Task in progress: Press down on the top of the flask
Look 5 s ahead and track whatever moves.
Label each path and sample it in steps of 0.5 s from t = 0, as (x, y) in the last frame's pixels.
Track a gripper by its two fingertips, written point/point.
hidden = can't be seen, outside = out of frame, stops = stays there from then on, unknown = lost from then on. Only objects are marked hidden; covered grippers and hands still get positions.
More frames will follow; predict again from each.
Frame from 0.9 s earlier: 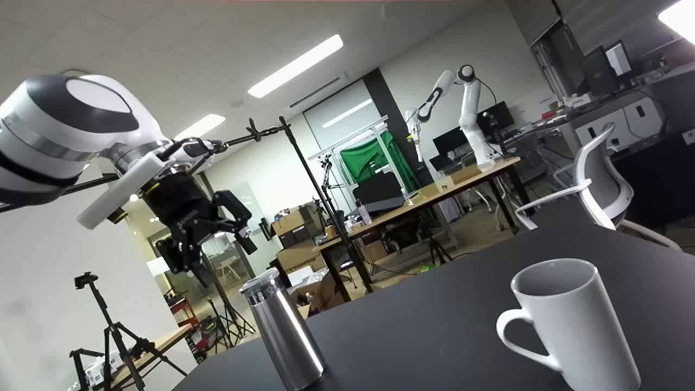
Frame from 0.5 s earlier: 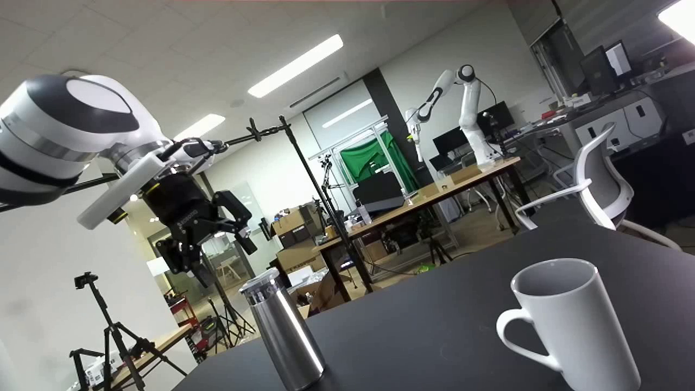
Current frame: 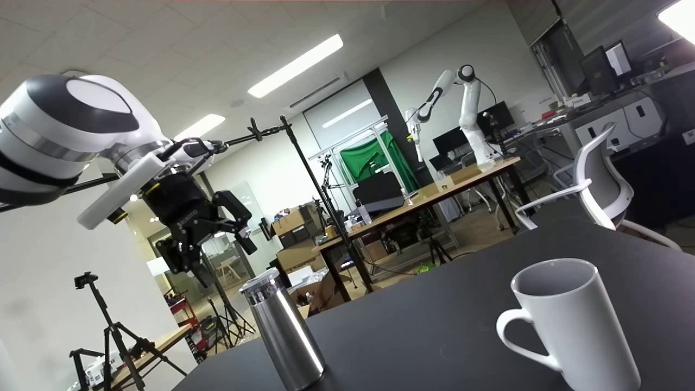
gripper: (252, 254)/(212, 284) (252, 254)/(212, 284) (252, 254)/(212, 284) (252, 254)/(212, 284) (251, 248)/(212, 277) (240, 221)/(217, 239) (224, 227)/(220, 229) (221, 231)/(220, 231) (221, 231)/(220, 231) (230, 239)/(229, 239) (239, 256)/(239, 256)

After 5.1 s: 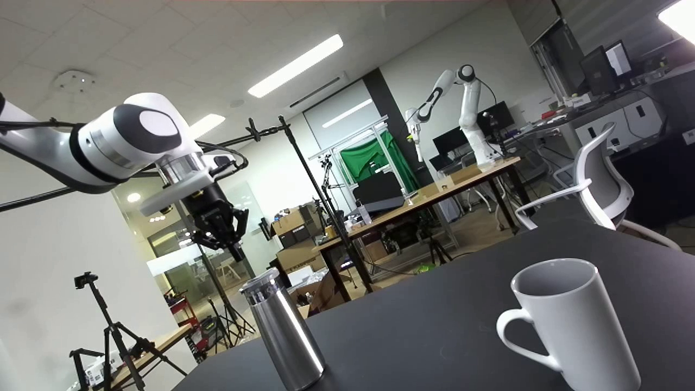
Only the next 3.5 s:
gripper: (242, 260)/(242, 260) (248, 276)/(248, 277) (249, 281)/(249, 281) (250, 283)/(250, 283) (250, 282)/(250, 282) (237, 264)/(237, 265) (222, 245)/(205, 252) (227, 234)/(191, 248)

